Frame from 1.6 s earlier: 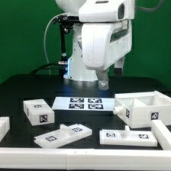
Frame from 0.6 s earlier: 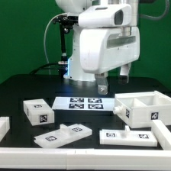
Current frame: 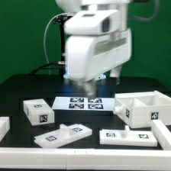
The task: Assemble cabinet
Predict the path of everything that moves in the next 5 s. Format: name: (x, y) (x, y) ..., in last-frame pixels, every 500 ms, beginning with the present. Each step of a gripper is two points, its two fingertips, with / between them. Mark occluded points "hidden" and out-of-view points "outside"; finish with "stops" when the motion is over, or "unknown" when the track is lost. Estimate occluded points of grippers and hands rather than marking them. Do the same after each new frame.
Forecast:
white cabinet door with handle: (63, 136) (63, 136) (63, 136) (63, 136) (62, 136) (62, 135) (63, 121) (67, 113) (71, 109) (73, 106) (73, 108)
gripper: (91, 98)/(109, 87) (73, 108)/(95, 96) (49, 129)/(75, 116) (50, 135)/(72, 123) (59, 130)/(64, 127) (62, 125)/(63, 124) (63, 112)/(64, 111) (68, 102)/(69, 102) (70, 103)/(70, 103) (72, 97)/(72, 97) (78, 101)/(78, 100)

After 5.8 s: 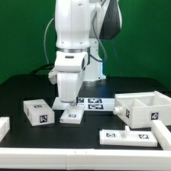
white cabinet door with handle: (128, 138) (128, 138) (128, 138) (128, 138) (128, 138) (128, 138) (128, 138) (128, 138) (126, 138) (117, 128) (110, 121)
gripper: (73, 106)/(73, 104) (75, 99)/(82, 91) (77, 98)/(87, 89) (72, 97)/(100, 92) (75, 98)/(110, 95) (105, 106)/(143, 108) (109, 120)/(146, 120) (103, 133)/(139, 132) (112, 133)/(129, 132) (117, 130)/(119, 130) (110, 118)/(113, 118)

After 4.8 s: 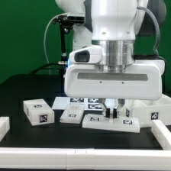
white cabinet door with handle: (111, 123) (109, 117) (107, 112) (106, 107) (106, 103) (104, 104) (97, 107) (97, 112) (98, 113) stops
gripper: (110, 117)/(112, 118) (105, 111)/(107, 112) (105, 107)/(107, 107) (105, 98)/(106, 99) (101, 97)/(101, 97) (100, 97)/(100, 98) (91, 99)/(91, 100) (92, 105)/(92, 106) (95, 96)/(97, 101) (107, 88)/(121, 94) (118, 87)/(145, 90)

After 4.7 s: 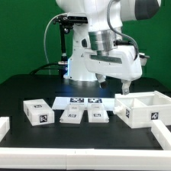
white cabinet body with shelf: (145, 110) (145, 110) (145, 110) (145, 110) (145, 110) (144, 109) (141, 105) (137, 93) (134, 83) (131, 84) (128, 89)
gripper: (105, 89)/(123, 94) (122, 86)/(152, 87) (134, 91)/(163, 88) (144, 92)/outside (152, 103)/outside (159, 103)/(169, 102) (161, 99)/(164, 99) (160, 94)/(163, 94) (153, 77)/(157, 78) (141, 82)/(144, 82) (141, 83)/(142, 84)

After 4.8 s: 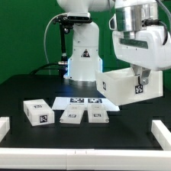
white cabinet body with shelf: (129, 85) (126, 95) (122, 105) (124, 114) (130, 124) (134, 130) (136, 132) (138, 134) stops
gripper: (140, 82)/(142, 83) (129, 94)/(130, 95) (126, 99)/(127, 100) (132, 118)/(134, 120) (134, 126)/(135, 128) (148, 140)/(149, 142) (146, 142)/(148, 145) (142, 128)/(150, 138) (134, 113)/(147, 130) (126, 103)/(135, 117) (124, 102)/(134, 115)

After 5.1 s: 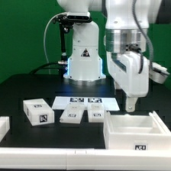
white cabinet door with handle: (98, 113) (98, 113) (98, 113) (98, 113) (98, 113) (98, 113) (103, 109) (120, 101) (128, 99) (135, 98) (137, 96)
gripper: (120, 98)/(130, 110) (115, 95)/(123, 106) (103, 93)/(108, 104) (95, 98)/(99, 108) (94, 102)/(97, 112) (95, 105)/(98, 115) (97, 108)/(98, 111) (119, 95)/(120, 96) (128, 94)/(128, 95) (136, 92)/(136, 93) (142, 93)/(142, 94)

